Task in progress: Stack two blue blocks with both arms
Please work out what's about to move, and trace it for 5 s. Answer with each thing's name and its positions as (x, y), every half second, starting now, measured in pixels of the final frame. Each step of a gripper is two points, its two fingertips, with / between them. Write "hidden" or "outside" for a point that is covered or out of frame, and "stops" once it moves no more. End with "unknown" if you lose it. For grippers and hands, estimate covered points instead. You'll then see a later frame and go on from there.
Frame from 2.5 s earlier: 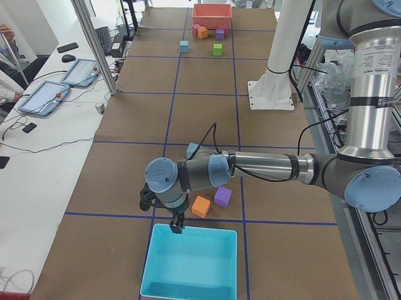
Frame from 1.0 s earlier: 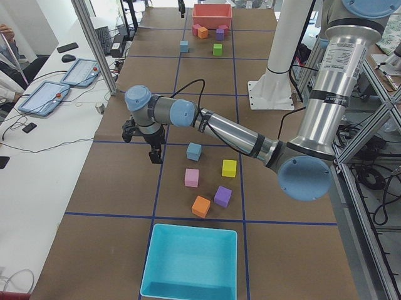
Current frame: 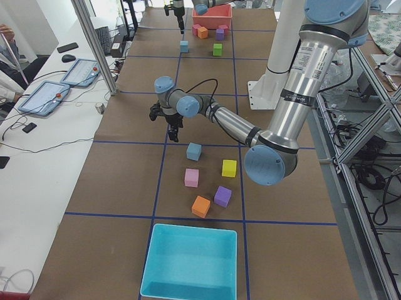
light blue block: (194, 151) (194, 151) (194, 151) (194, 151) (194, 151) (194, 151) (194, 151) (194, 151) (194, 149) (192, 142) (189, 135)
light blue block: (184, 46) (184, 46) (184, 46) (184, 46) (184, 46) (183, 46) (180, 46) (182, 51) (184, 58) (188, 71) (191, 82)
left gripper: (174, 142)/(175, 137) (174, 145)/(175, 140) (175, 148)/(175, 143) (175, 150)/(176, 145) (176, 152)/(176, 147) (177, 153)/(178, 148) (181, 156)/(182, 150) (185, 156)/(186, 150) (187, 154)/(188, 147) (186, 147)/(187, 140) (184, 139)/(186, 132)
right gripper: (182, 34)/(182, 31) (181, 39)/(182, 36) (181, 44)/(182, 41) (181, 47)/(182, 44) (182, 48)/(183, 45) (181, 49)/(182, 45) (178, 48)/(179, 45) (179, 53)/(180, 50) (181, 61)/(182, 57) (184, 73)/(185, 69) (188, 84)/(188, 80)

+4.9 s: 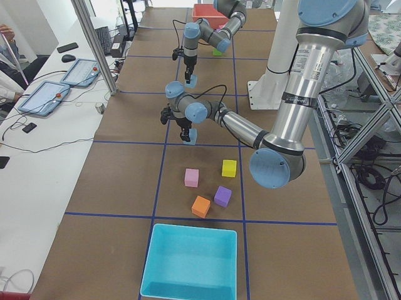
light blue block: (190, 136) (186, 125) (183, 114) (183, 104) (186, 95) (189, 85) (190, 81) stops
light blue block: (190, 81) (191, 85) (191, 89) stops
left gripper: (185, 141)/(186, 134) (182, 130)/(184, 123) (180, 119)/(181, 112) (180, 109)/(182, 102) (184, 99)/(185, 93) (188, 89)/(188, 84) (189, 85)/(190, 80) (189, 86)/(190, 81) (185, 85)/(186, 81) (181, 85)/(182, 81) (176, 117)/(177, 113)
right gripper: (187, 84)/(188, 79) (189, 86)/(189, 82) (190, 88)/(191, 84) (186, 83)/(187, 79) (178, 71)/(179, 67) (170, 59)/(171, 56) (166, 53)/(167, 50) (166, 51)/(167, 48) (168, 40)/(169, 37) (170, 27)/(171, 25) outside

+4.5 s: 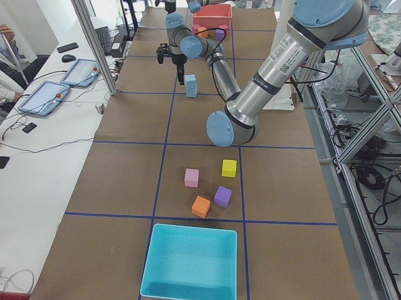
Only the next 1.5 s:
left gripper: (181, 85)/(182, 81) (176, 119)/(177, 114) (171, 152)/(172, 147) (167, 177)/(168, 171)

